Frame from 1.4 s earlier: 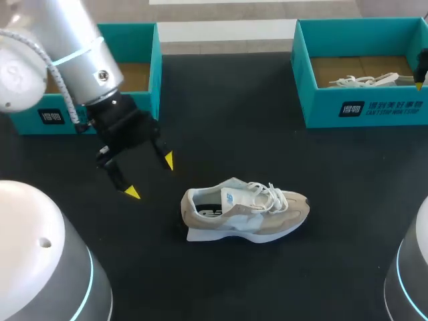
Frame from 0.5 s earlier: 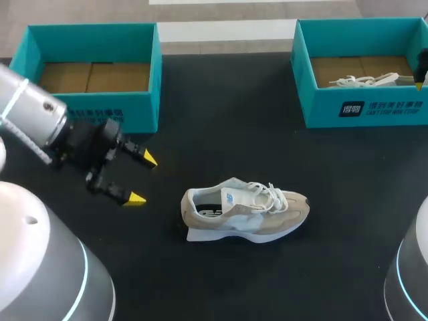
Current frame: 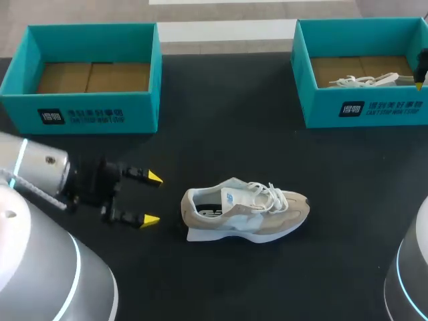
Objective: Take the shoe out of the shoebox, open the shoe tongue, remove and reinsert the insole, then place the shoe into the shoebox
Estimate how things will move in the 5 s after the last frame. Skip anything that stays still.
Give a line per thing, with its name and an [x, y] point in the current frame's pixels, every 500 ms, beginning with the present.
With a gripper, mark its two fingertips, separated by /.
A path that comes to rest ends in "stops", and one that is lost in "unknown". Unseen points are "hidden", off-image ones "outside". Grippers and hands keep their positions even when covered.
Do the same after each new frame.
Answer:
robot's left gripper: [160, 188]/[158, 221] [164, 191]/[164, 224] [175, 195]/[175, 228] [187, 198]/[189, 229] [196, 203]/[198, 235] [200, 203]/[204, 234] [199, 203]/[203, 231] stops
robot's right gripper: [418, 91]/outside [418, 91]/outside [418, 91]/outside [418, 91]/outside [418, 91]/outside [418, 91]/outside [418, 91]/outside [418, 91]/outside [417, 92]/outside [376, 104]/[415, 106] [354, 118]/[395, 120]

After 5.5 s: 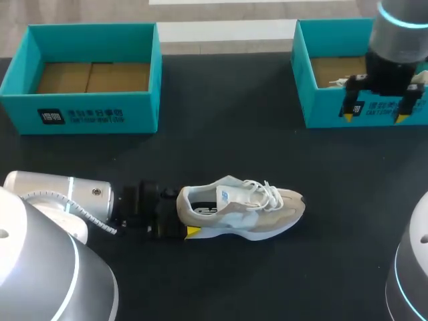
robot's right gripper: [349, 123]/[390, 124] [288, 150]/[331, 150] [263, 162]/[305, 163] [248, 174]/[289, 175] [228, 185]/[269, 184] [212, 197]/[251, 193] [205, 207]/[243, 202] [210, 210]/[245, 202] [233, 206]/[250, 200] [249, 201]/[250, 200] [272, 193]/[277, 192]

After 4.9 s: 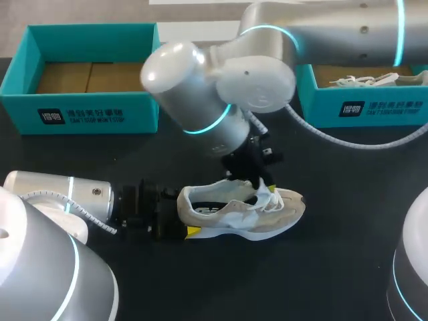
robot's right gripper: [270, 194]/[271, 194] [278, 196]/[295, 193] [284, 202]/[307, 200] [284, 197]/[309, 195] [271, 175]/[303, 169] [241, 158]/[257, 148] [217, 162]/[217, 162] [221, 191]/[221, 191] [221, 204]/[221, 204] [218, 213]/[222, 203] [218, 215]/[222, 205]

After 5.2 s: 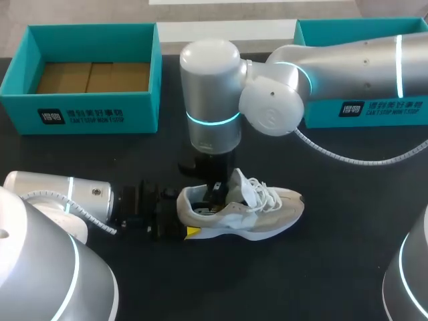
black insole with white logo: [241, 215] [241, 212] [241, 207] [241, 203] [239, 200] [235, 196] [224, 196] [216, 197] stops
robot's right gripper: [220, 211]/[221, 208] [222, 213]/[222, 212] [232, 200]/[232, 200] [233, 191]/[234, 190] [226, 186]/[226, 186] [230, 180]/[230, 180] [213, 181]/[213, 181] [201, 183]/[201, 183] [197, 188]/[209, 173] [195, 187]/[211, 168] [190, 185]/[203, 167]

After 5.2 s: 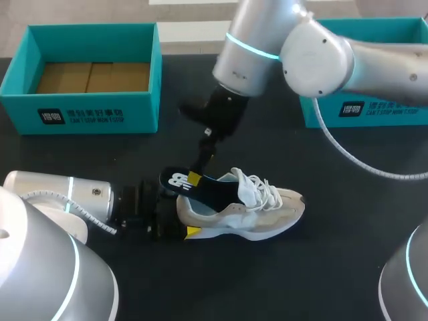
black insole with white logo: [215, 196] [216, 196] [216, 195] [211, 191] [202, 174] [196, 156] [190, 143] [181, 112] [205, 109] [216, 118] [221, 116]
robot's right gripper: [192, 186]/[201, 170] [200, 191]/[203, 179] [197, 196]/[197, 192] [195, 199]/[195, 198] [180, 169]/[179, 169] [180, 159]/[179, 159] [169, 129]/[168, 129] [164, 95]/[163, 95] [192, 87]/[191, 87] [198, 97]/[198, 97] [201, 96]/[201, 96]

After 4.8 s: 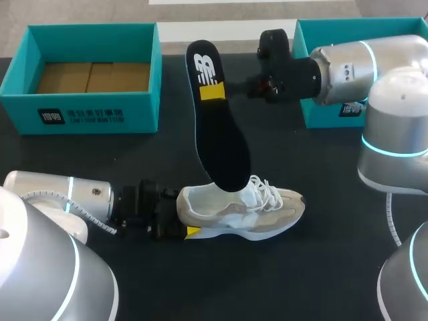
black insole with white logo: [219, 120] [232, 116] [247, 125] [250, 138] [246, 150] [244, 152] stops
robot's left gripper: [196, 204]/[199, 231] [196, 204]/[199, 231] [196, 204]/[199, 231] [196, 204]/[199, 231] [196, 204]/[199, 231] [196, 204]/[199, 231] [194, 200]/[197, 230] [192, 196]/[194, 228] [194, 195]/[195, 228] [192, 184]/[194, 217] [192, 185]/[194, 218]
robot's right gripper: [200, 98]/[199, 98] [213, 95]/[213, 95] [228, 96]/[228, 97] [230, 109]/[230, 110] [228, 119]/[228, 120] stops

